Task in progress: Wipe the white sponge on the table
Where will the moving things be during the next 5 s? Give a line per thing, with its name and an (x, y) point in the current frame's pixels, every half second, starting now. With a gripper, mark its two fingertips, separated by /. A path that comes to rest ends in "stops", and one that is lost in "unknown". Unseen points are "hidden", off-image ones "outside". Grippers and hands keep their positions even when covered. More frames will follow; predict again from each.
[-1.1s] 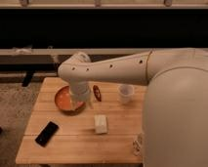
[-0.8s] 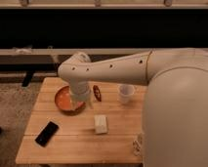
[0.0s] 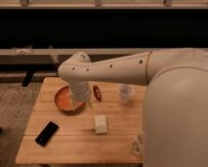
white sponge: (101, 124) (101, 124) (101, 124) (101, 124) (101, 124) (101, 124) (101, 124) (101, 124) (101, 124) (102, 123) (103, 120)
robot's right gripper: (73, 111)/(93, 108) (73, 111)/(93, 108) (73, 111)/(93, 108) (83, 112)/(101, 109) (91, 114)/(108, 112) (91, 118)/(108, 116) (89, 121)/(106, 119) (90, 122)/(107, 120) (93, 123)/(104, 121) (102, 119)/(103, 119) (103, 116)/(104, 115)

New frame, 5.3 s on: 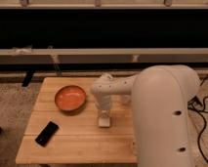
white sponge: (104, 119) (95, 120) (94, 122) (98, 125) (104, 123) (105, 120) (102, 119) (92, 119) (88, 124) (94, 127) (100, 123)
robot's right gripper: (103, 116)/(104, 115) (92, 115)/(94, 115) (87, 120)/(88, 120) (94, 123)/(96, 123) (103, 119)/(104, 119) (102, 116)/(103, 115) (101, 116)/(103, 115) (88, 114)/(89, 114) (85, 120)/(86, 120) (89, 124)/(96, 123) (90, 121)/(108, 119)

